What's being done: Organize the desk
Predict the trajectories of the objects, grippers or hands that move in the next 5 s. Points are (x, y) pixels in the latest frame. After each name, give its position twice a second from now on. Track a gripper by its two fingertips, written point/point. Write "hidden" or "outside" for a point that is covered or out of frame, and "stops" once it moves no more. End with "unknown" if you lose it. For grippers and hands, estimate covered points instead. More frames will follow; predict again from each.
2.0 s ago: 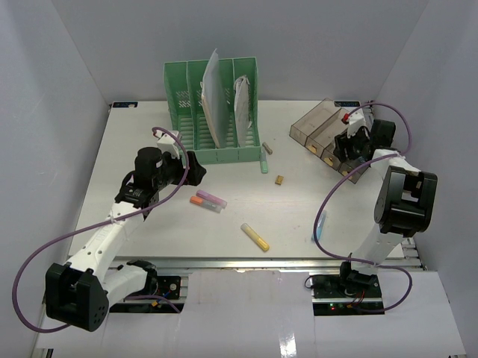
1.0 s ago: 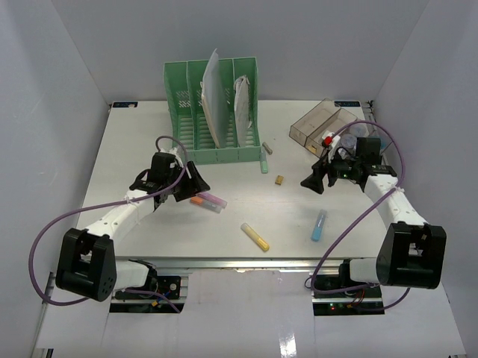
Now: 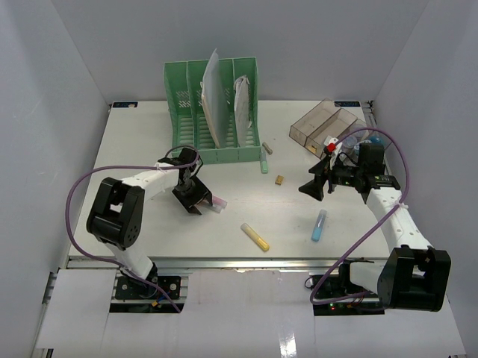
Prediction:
orange highlighter: (205, 204) (206, 204) (207, 203) (208, 203) (212, 201) (240, 189) (251, 180) (253, 179) (253, 177) hidden hidden
robot's left gripper: (200, 213)/(211, 204) (199, 211)/(211, 202) (198, 212)/(209, 204) (198, 216)/(203, 213) (212, 200)/(217, 199) (243, 186)/(247, 187) (251, 179)/(254, 180) (253, 177)/(256, 178) (250, 175)/(258, 177) (233, 176)/(248, 183) (209, 184)/(228, 194)
robot's right gripper: (299, 188)/(308, 171) (298, 188)/(308, 170) (298, 188)/(308, 170) (298, 190)/(307, 172) (288, 206)/(289, 188) (259, 187)/(266, 173) (247, 160)/(258, 155) (245, 162)/(250, 160) (245, 162)/(249, 160) (268, 142)/(273, 139) (312, 113)/(317, 111)

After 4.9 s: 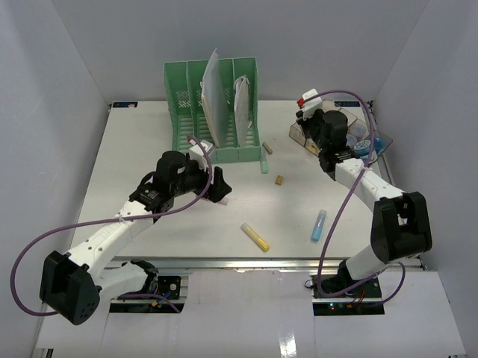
blue highlighter: (319, 225) (319, 225) (319, 225) (319, 225) (319, 225) (319, 225) (319, 224) (311, 202) (325, 144) (330, 126) (327, 129)
robot's left gripper: (213, 178)/(231, 189) (207, 182)/(226, 193) (205, 180)/(224, 191) (200, 181)/(221, 190) (196, 180)/(217, 188) (196, 180)/(217, 188) (196, 181)/(217, 189) (196, 182)/(217, 190) (192, 187)/(214, 192) (191, 187)/(213, 191) (196, 201)/(214, 192)
robot's right gripper: (301, 116)/(306, 113) (318, 105)/(324, 103) (312, 118)/(333, 106) (297, 160)/(311, 143) (314, 227)/(318, 203) (326, 240)/(312, 218) (321, 233)/(312, 221) (309, 215)/(306, 209) (315, 139)/(321, 136) (326, 123)/(330, 125) (329, 118)/(341, 126)

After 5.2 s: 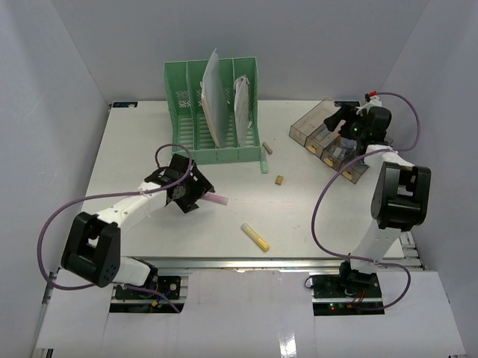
pink highlighter: (212, 198) (212, 198) (209, 203) (219, 194) (234, 178) (237, 169) (251, 161) (294, 134) (332, 119) (330, 134) (329, 136)
robot's left gripper: (198, 206)/(213, 191) (206, 204)/(217, 191) (204, 204)/(208, 200) (218, 193)/(223, 191) (234, 175)/(238, 173) (236, 169)/(240, 167) (228, 168)/(243, 160) (210, 176)/(226, 180) (211, 196)/(226, 199) (214, 202)/(229, 203) (228, 216)/(247, 212)
robot's right gripper: (326, 120)/(342, 126) (295, 165)/(306, 151) (293, 179)/(301, 160) (271, 211)/(272, 190) (238, 187)/(250, 175) (234, 176)/(239, 173) (236, 176)/(238, 174) (303, 137)/(307, 137) (328, 119)/(331, 120) (325, 121)/(339, 130) (310, 138)/(329, 133)

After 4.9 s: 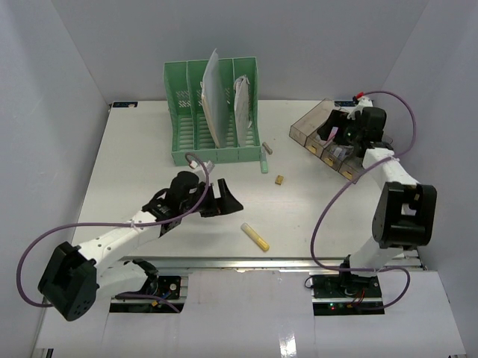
yellow highlighter: (255, 237) (255, 237) (255, 237) (257, 237) (263, 232) (274, 217) (279, 203) (281, 194) (281, 193) (289, 183) (326, 139)
robot's left gripper: (225, 209)/(242, 207) (235, 226)/(258, 216) (246, 238)/(262, 231) (255, 237)/(262, 233) (259, 232)/(266, 230) (273, 216)/(278, 218) (280, 199)/(284, 201) (280, 193)/(285, 195) (280, 191)/(285, 193) (266, 185)/(283, 192) (235, 188)/(254, 201)
robot's right gripper: (318, 131)/(337, 134) (300, 178)/(313, 165) (301, 180)/(314, 165) (302, 182)/(314, 167) (298, 190)/(306, 175) (289, 187)/(299, 178) (279, 181)/(292, 180) (278, 180)/(287, 179) (277, 183)/(280, 182) (284, 169)/(287, 168) (328, 128)/(331, 128)

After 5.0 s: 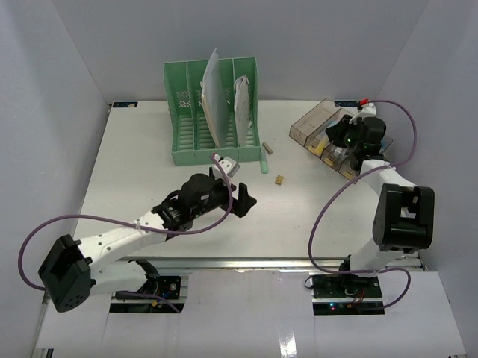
green highlighter: (264, 160) (264, 160) (264, 160) (264, 160) (264, 160) hidden (290, 146) (330, 133) (327, 129) (328, 138) (328, 138)
robot's left gripper: (237, 187)/(256, 200) (228, 196)/(248, 207) (226, 198)/(246, 208) (215, 195)/(236, 205) (211, 203)/(232, 211) (211, 203)/(231, 211) (210, 210)/(229, 217) (210, 213)/(230, 219) stops
robot's right gripper: (327, 130)/(330, 130) (332, 116)/(336, 117) (319, 123)/(338, 121) (258, 160)/(273, 150) (257, 165)/(271, 158) (266, 164)/(271, 161) (287, 139)/(292, 137) (322, 130)/(328, 131) (326, 128)/(334, 132) (312, 132)/(330, 129) (281, 184)/(285, 163)

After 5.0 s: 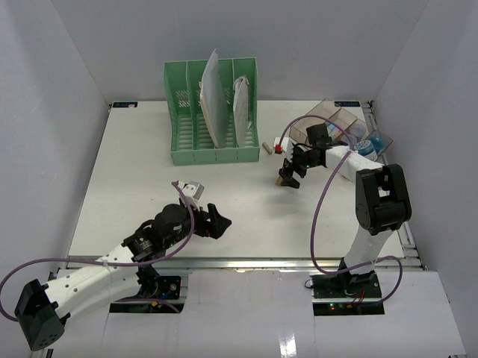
grey stick eraser: (267, 148) hidden hidden (267, 148) (267, 148) (267, 148) (267, 148) (267, 148) (268, 147) (274, 145) (301, 116)
robot's left gripper: (211, 214)/(230, 220) (211, 214)/(230, 221) (211, 214)/(230, 221) (211, 215)/(230, 222) (215, 216)/(234, 224) (229, 207)/(248, 216) (231, 207)/(249, 216) (230, 208)/(249, 216) (229, 209)/(248, 218) (227, 210)/(246, 218) (223, 214)/(242, 222)
robot's right gripper: (281, 184)/(285, 163) (275, 186)/(283, 168) (277, 181)/(281, 175) (280, 167)/(284, 161) (298, 121)/(304, 117) (297, 125)/(312, 117) (278, 141)/(290, 130) (268, 154)/(278, 145) (267, 147)/(273, 142) (270, 148)/(272, 146) (303, 115)/(306, 114)

